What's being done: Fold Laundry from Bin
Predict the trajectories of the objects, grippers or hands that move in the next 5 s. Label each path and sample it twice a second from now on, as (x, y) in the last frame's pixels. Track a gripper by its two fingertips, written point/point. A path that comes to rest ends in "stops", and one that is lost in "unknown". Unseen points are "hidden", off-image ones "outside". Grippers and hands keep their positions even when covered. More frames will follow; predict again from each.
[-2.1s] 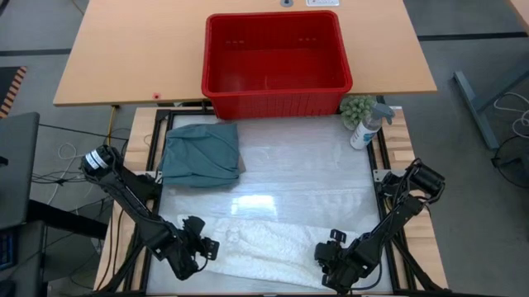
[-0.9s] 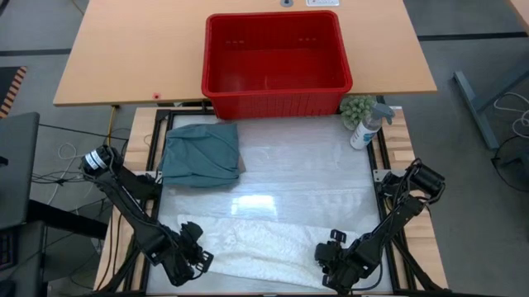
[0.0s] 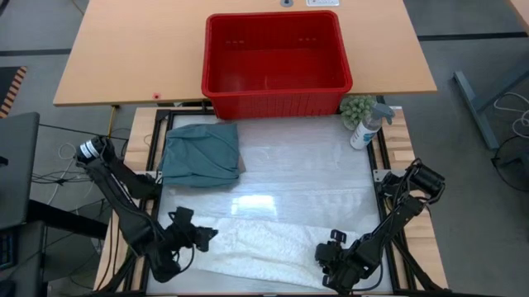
white towel: (266, 252) (266, 252) (266, 252) (266, 252) (266, 252) (267, 252) (269, 253) (271, 253) (276, 250) (279, 247) (279, 246)
robot's left gripper: (213, 231)/(218, 233) (218, 243)/(224, 245) (216, 246)/(222, 248) (217, 241)/(222, 244) (233, 236)/(237, 242) (241, 242)/(245, 249) (245, 242)/(249, 248) (247, 242)/(251, 248) (252, 232)/(256, 238) (255, 229)/(258, 235) (239, 219)/(242, 226)
robot's right gripper: (321, 266)/(323, 255) (322, 267)/(323, 256) (322, 267)/(324, 256) (322, 266)/(324, 255) (318, 265)/(321, 255) (316, 265)/(320, 255) (325, 258)/(329, 250) (337, 253)/(338, 252) (332, 231)/(332, 231) (320, 209)/(321, 208) (323, 229)/(323, 229)

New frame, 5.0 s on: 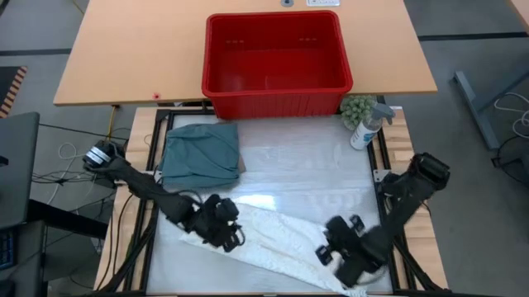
robot's left gripper: (239, 219)/(242, 226) (237, 232)/(235, 238) (212, 199)/(208, 204) (217, 207)/(215, 212) (224, 225)/(222, 230) (228, 211)/(227, 214) (233, 193)/(233, 194) (235, 188)/(235, 188) (231, 171)/(228, 173) (204, 143)/(202, 146) (189, 132)/(186, 134)
robot's right gripper: (323, 229)/(323, 229) (322, 234)/(322, 234) (331, 188)/(331, 188) (342, 181)/(342, 180) (344, 188)/(343, 187) (343, 190)/(343, 188) (343, 189)/(342, 188) (342, 187)/(341, 185) (350, 166)/(349, 165) (382, 136)/(382, 135) (379, 122)/(379, 120)

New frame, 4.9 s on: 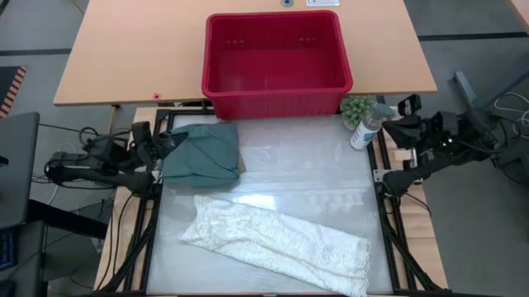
white towel: (279, 246) (279, 246) (279, 246) (279, 246) (279, 246) (279, 246) (279, 246) (278, 246) (274, 246) (262, 246) (258, 247)
robot's left gripper: (189, 133)/(187, 136) (188, 127)/(185, 128) (184, 114)/(182, 114) (200, 117)/(199, 117) (230, 177)/(229, 180) (216, 222)/(214, 227) (215, 216)/(215, 222) (219, 225)/(220, 232) (207, 222)/(210, 227) (195, 237)/(200, 239) (192, 243)/(197, 244)
robot's right gripper: (379, 126)/(379, 125) (384, 110)/(384, 109) (387, 109)/(387, 108) (380, 114)/(380, 113) (377, 120)/(377, 119) (370, 119)/(370, 117) (368, 116)/(368, 115) (367, 117)/(367, 116) (338, 137)/(338, 136) (301, 215)/(301, 214) (321, 248)/(321, 248)

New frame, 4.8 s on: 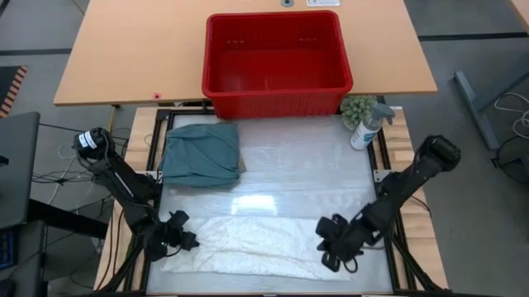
white towel: (258, 247) (259, 247) (254, 230) (250, 214) stops
robot's left gripper: (192, 241)/(197, 243) (193, 241)/(197, 242) (191, 224)/(196, 224) (191, 223)/(194, 224) (197, 206)/(196, 206) (212, 185)/(210, 188) (265, 191)/(266, 194) (302, 204)/(304, 209) (303, 203)/(306, 207) (301, 200)/(305, 204) (301, 199)/(305, 203)
robot's right gripper: (315, 247)/(315, 247) (315, 244)/(315, 244) (304, 215)/(304, 215) (299, 199)/(300, 198) (331, 201)/(336, 197) (321, 204)/(337, 198) (327, 204)/(342, 198) (329, 202)/(343, 197) (326, 204)/(338, 198) (327, 200)/(338, 194) (325, 204)/(338, 198)

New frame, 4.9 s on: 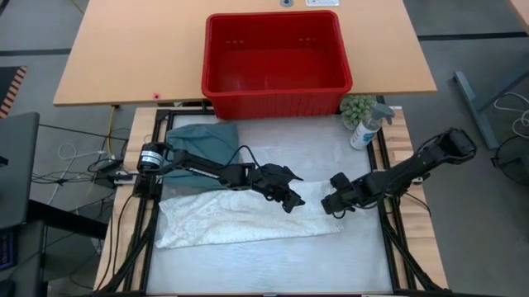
white towel: (250, 214) (250, 214) (250, 214) (250, 214) (253, 214) (256, 213) (261, 213) (266, 215) (263, 216) (257, 217) (254, 218)
robot's left gripper: (301, 199)/(305, 203) (301, 197)/(304, 202) (292, 217)/(291, 223) (271, 223)/(271, 223) (268, 217)/(268, 217) (273, 217)/(273, 217) (283, 210)/(283, 210) (302, 213)/(302, 213) (293, 199)/(293, 199) (273, 183)/(273, 183) (271, 184)/(271, 184)
robot's right gripper: (325, 204)/(337, 197) (328, 203)/(332, 201) (330, 201)/(330, 201) (330, 202)/(330, 202) (330, 202)/(331, 201) (321, 199)/(321, 198) (315, 194)/(315, 194) (315, 195)/(315, 195) (314, 196)/(315, 196) (298, 196)/(298, 196) (279, 203)/(279, 203)

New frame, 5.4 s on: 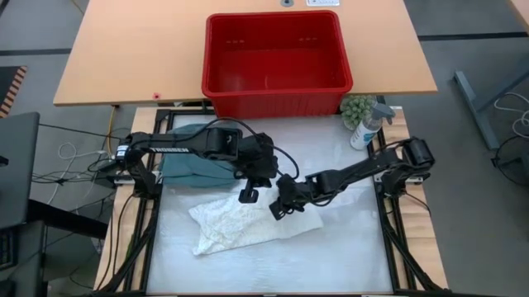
robot's left gripper: (271, 187)/(271, 187) (271, 187)/(271, 187) (269, 187)/(269, 187) (269, 180)/(269, 180) (269, 181)/(269, 181) (270, 187)/(270, 187) (272, 194)/(272, 194) (263, 198)/(263, 198) (260, 197)/(260, 197) (274, 186)/(274, 186) (274, 200)/(274, 200)
robot's right gripper: (274, 206)/(274, 205) (271, 206)/(272, 204) (265, 207)/(272, 200) (277, 201)/(284, 193) (266, 210)/(272, 201) (265, 217)/(269, 207) (265, 215)/(269, 205) (265, 214)/(269, 205) (267, 220)/(270, 210) (268, 220)/(271, 210) (272, 219)/(276, 209)

